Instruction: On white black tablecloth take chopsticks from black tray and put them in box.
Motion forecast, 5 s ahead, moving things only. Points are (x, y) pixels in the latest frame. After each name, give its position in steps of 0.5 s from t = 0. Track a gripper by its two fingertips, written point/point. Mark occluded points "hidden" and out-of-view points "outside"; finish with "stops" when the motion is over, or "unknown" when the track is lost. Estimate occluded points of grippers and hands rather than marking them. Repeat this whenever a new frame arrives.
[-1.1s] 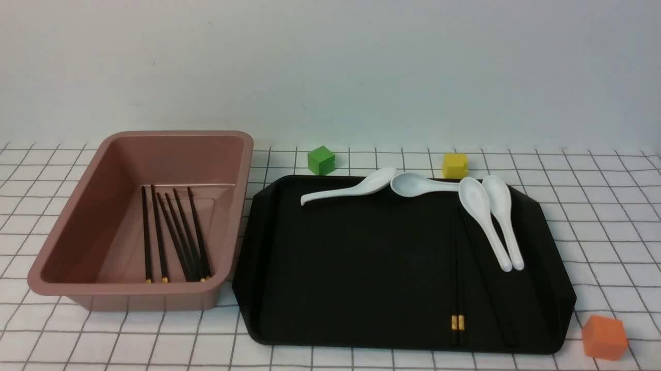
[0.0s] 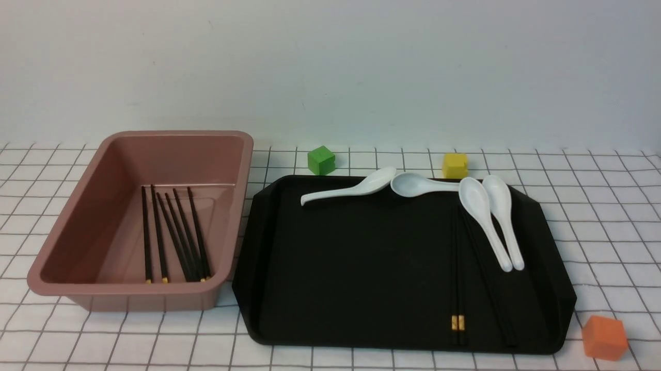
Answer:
pair of black chopsticks with gold bands: (458, 271) (458, 271) (458, 271) (458, 271) (456, 271) (451, 256) (341, 185) (187, 158) (198, 232) stops
robot's right gripper: outside outside outside (496, 345)/(504, 346) (441, 319)/(474, 317) (442, 323)/(454, 323) (340, 209)/(352, 210) (179, 217)/(202, 213) (336, 51)/(336, 51) (657, 116)/(658, 116) (632, 286)/(633, 285)

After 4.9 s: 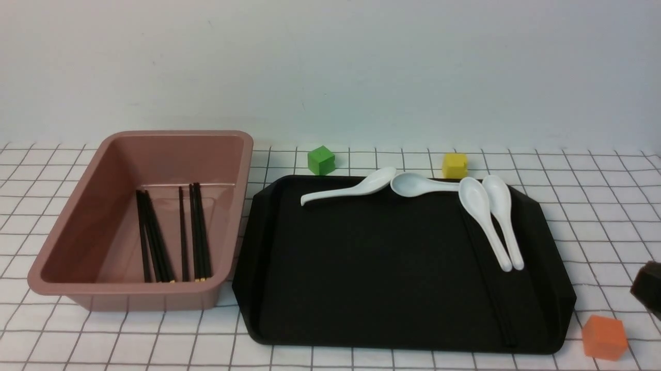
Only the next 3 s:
robot's right gripper: (638, 277)/(639, 277) (625, 299)/(627, 297) (621, 338)/(624, 336) outside outside stops

